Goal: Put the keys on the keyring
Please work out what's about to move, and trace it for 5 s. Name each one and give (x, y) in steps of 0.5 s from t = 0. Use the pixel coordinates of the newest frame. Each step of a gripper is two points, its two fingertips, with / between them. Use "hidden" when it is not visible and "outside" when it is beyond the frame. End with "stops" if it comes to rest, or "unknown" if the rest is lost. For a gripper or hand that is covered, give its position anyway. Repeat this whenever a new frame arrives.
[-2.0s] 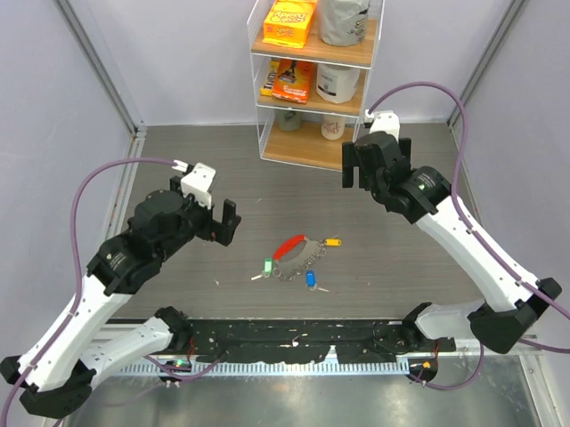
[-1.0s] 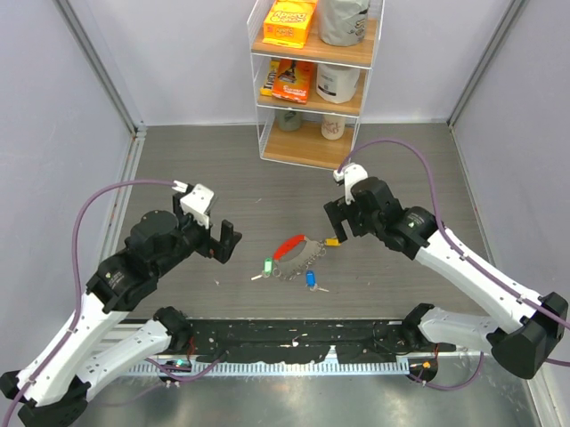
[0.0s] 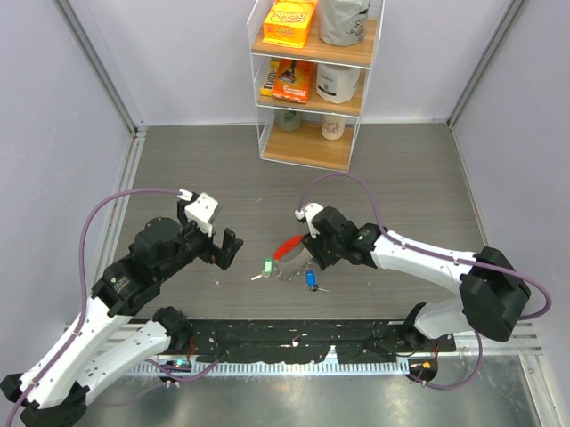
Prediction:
red-handled metal keyring holder: (298, 255) (298, 255) (298, 255) (298, 255) (298, 254) (302, 255) (301, 267) (299, 275) (295, 279) (314, 274) (356, 262)
key with green tag: (265, 270) (265, 270) (265, 270) (265, 270) (266, 269) (272, 269) (291, 312) (300, 315) (298, 324) (312, 314) (345, 290)
robot's left gripper: (214, 220)/(243, 240) (214, 220)/(243, 240) (215, 221)/(244, 240) (215, 221)/(244, 240) (215, 220)/(243, 240) (218, 222)/(246, 243) (232, 228)/(254, 256) (243, 234)/(259, 266) (263, 251)/(263, 286) (276, 247)/(279, 273) (291, 265)/(307, 279)
robot's right gripper: (317, 259)/(327, 250) (318, 260)/(325, 254) (317, 259)/(323, 254) (319, 259)/(323, 256) (319, 256)/(319, 256) (314, 242)/(314, 242) (305, 257)/(305, 256) (303, 271)/(303, 270) (294, 276)/(294, 276) (321, 246)/(321, 246) (373, 241)/(373, 240)

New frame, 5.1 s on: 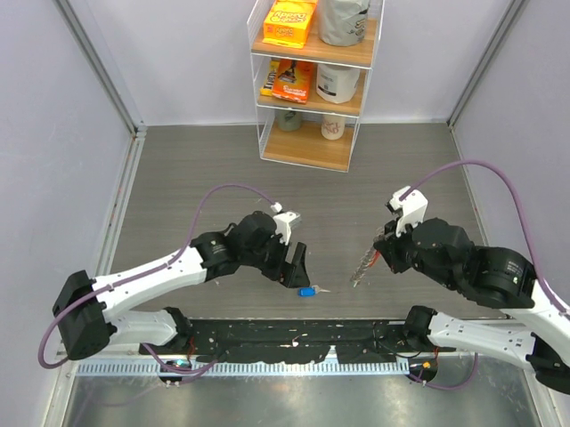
red-handled metal keyring holder: (369, 259) (368, 262) (370, 264) (371, 266) (370, 267) (370, 267) (369, 268) (367, 269) (356, 275) (344, 283) (332, 292)
key with blue tag: (313, 291) (313, 291) (313, 291) (313, 291) (312, 291) (312, 291) hidden hidden hidden hidden (313, 302)
key with green tag: (355, 283) (352, 283) (352, 285) (351, 287) (350, 289) (350, 289) (349, 291) (347, 294) (342, 306) (336, 320) (330, 333)
robot's left gripper: (288, 271)/(308, 281) (300, 290)/(323, 289) (303, 292)/(322, 290) (303, 294)/(319, 292) (306, 291)/(319, 289) (310, 290)/(316, 290) (313, 291)/(313, 291) (319, 274)/(319, 274) (310, 282)/(310, 282) (309, 300)/(309, 300) (311, 303)/(311, 303)
robot's right gripper: (375, 244)/(376, 244) (381, 250)/(381, 250) (383, 253)/(383, 253) (381, 255)/(382, 255) (381, 256)/(381, 256) (379, 256)/(379, 256) (380, 257)/(380, 257) (374, 259)/(374, 259) (359, 268)/(359, 268) (343, 287)/(343, 287) (335, 289)/(334, 288)

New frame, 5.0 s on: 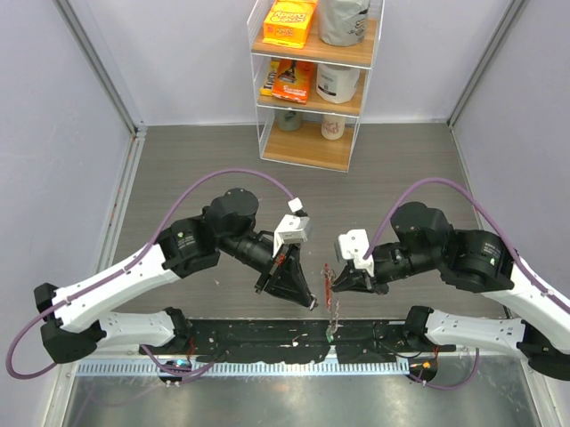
red-handled metal keyring holder: (330, 293) (331, 282) (333, 270) (329, 267) (330, 265) (330, 264) (331, 262) (331, 263) stops
key with blue tag: (313, 302) (318, 298) (325, 293) (326, 278) (327, 272) stops
key with green tag: (330, 334) (326, 319) (327, 304) (319, 303) (321, 301) (319, 299) (318, 298) (322, 298) (318, 300) stops
robot's left gripper: (311, 303)/(311, 303) (319, 300)/(319, 300) (327, 291)/(327, 291) (326, 274)/(326, 274) (328, 267)/(328, 267) (330, 265)/(330, 265) (329, 264)/(329, 264) stops
robot's right gripper: (333, 287)/(333, 287) (335, 278)/(335, 278) (335, 262)/(335, 262) (331, 255)/(331, 254) (330, 253)/(330, 253) (331, 254)/(331, 254) (331, 254)/(331, 253) (331, 256)/(331, 256) stops

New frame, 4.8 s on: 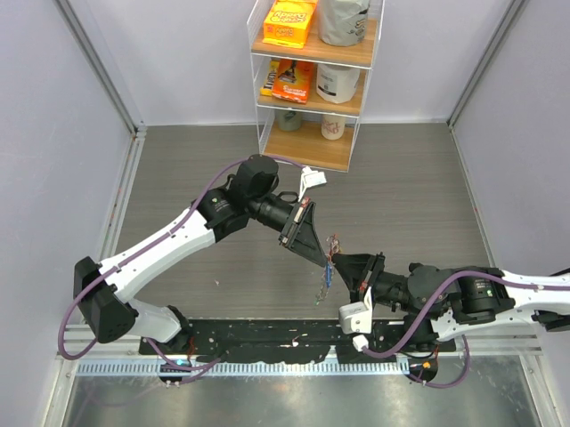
red-handled metal keyring holder: (329, 267) (329, 269) (330, 272) (324, 269) (316, 264) (312, 264) (298, 270) (284, 276) (276, 282) (272, 294) (271, 303)
key with blue tag: (329, 274) (327, 272) (327, 269) (324, 262) (320, 252) (314, 249) (296, 257) (278, 265) (268, 270) (264, 278) (263, 289)
key with green tag: (318, 301) (319, 305) (319, 310) (306, 314) (290, 318) (287, 322) (281, 322) (276, 321) (272, 334) (275, 350) (268, 342)
key with yellow tag: (336, 249) (337, 251) (339, 254) (335, 254) (328, 253) hidden hidden hidden hidden (279, 267) (273, 282)
robot's left gripper: (325, 261)/(326, 261) (326, 261)/(326, 261) (327, 258)/(327, 258) (319, 267)/(317, 269) (307, 272)/(276, 293) (301, 241)/(287, 279) (286, 239)/(268, 289) (280, 246)/(262, 298) (278, 243)/(262, 296) (277, 237)/(264, 292) (286, 245)/(265, 298)
robot's right gripper: (330, 259)/(330, 258) (333, 257)/(333, 257) (331, 262)/(331, 261) (320, 263)/(320, 262) (320, 253)/(320, 253) (330, 240)/(330, 240) (298, 255)/(298, 254) (284, 263)/(284, 263) (273, 268)/(273, 268) (270, 277)/(271, 276) (269, 289)/(269, 289)

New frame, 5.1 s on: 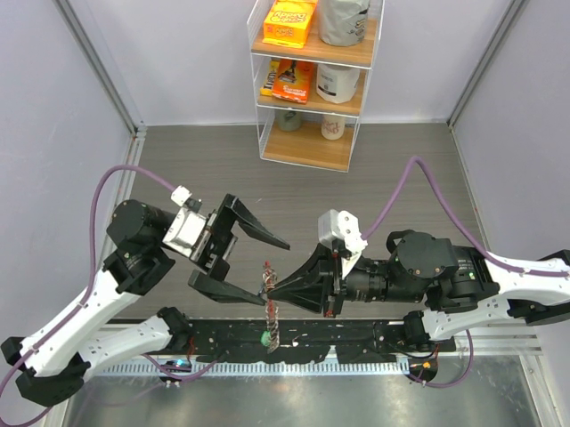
red-handled metal keyring holder: (271, 305) (271, 308) (276, 322) (279, 330) (280, 332) (282, 331) (284, 328) (289, 321) stops
key with blue tag: (263, 292) (260, 290) (257, 280) (258, 284) (265, 292) (274, 301) (275, 317) (286, 310) (298, 306) stops
key with green tag: (266, 339) (270, 352) (281, 365) (287, 372) (290, 375) (296, 372) (298, 366) (301, 361) (301, 360) (297, 359) (295, 359)
key with yellow tag: (272, 286) (272, 285) (276, 290) (275, 298) hidden hidden hidden (297, 297) hidden hidden hidden
robot's left gripper: (287, 248)/(265, 301) (282, 263)/(262, 300) (272, 285)/(267, 292) (273, 296)/(268, 303) (275, 297)/(270, 304) (280, 297)/(277, 302) (278, 297)/(275, 301) (289, 289)/(286, 292) (296, 285)/(294, 288) stops
robot's right gripper: (269, 292)/(269, 292) (269, 294)/(269, 294) (272, 297)/(272, 296) (275, 305)/(275, 304) (286, 305)/(286, 305) (295, 306)/(295, 305) (308, 308)/(306, 294) (322, 304)/(318, 287) (316, 309)/(309, 291) (321, 316)/(312, 300) (314, 317)/(306, 305)

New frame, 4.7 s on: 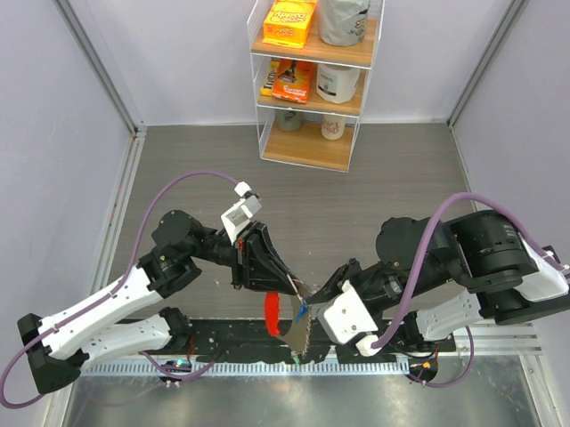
red-handled metal keyring holder: (290, 318) (290, 318) (290, 319) (289, 320) (287, 322) (291, 320) (306, 306) (333, 278) (359, 250) (341, 247) (312, 273)
key with blue tag: (299, 306) (299, 307) (299, 308) (299, 310) (298, 312) (303, 307) (318, 290) (341, 263) (364, 237) (346, 236) (308, 264)
key with green tag: (296, 359) (295, 359) (296, 362) (294, 362) (291, 361) (300, 357) (309, 344) (316, 320) (324, 296) (314, 291) (305, 318)
robot's left gripper: (299, 286)/(297, 288) (299, 286)/(297, 289) (298, 287)/(297, 289) (298, 288)/(296, 290) (297, 289)/(295, 291) (293, 286)/(291, 288) (292, 282)/(289, 285) (298, 270)/(295, 273) (309, 229)/(304, 244) (279, 209)/(275, 250) (287, 209)/(278, 258)
robot's right gripper: (318, 317)/(309, 303) (313, 317)/(305, 305) (310, 315)/(305, 307) (309, 313)/(305, 307) (306, 309)/(306, 308) (310, 301)/(310, 301) (309, 299)/(309, 298) (314, 290)/(314, 290) (344, 243)/(344, 243) (353, 220)/(353, 219) (316, 255)/(316, 255)

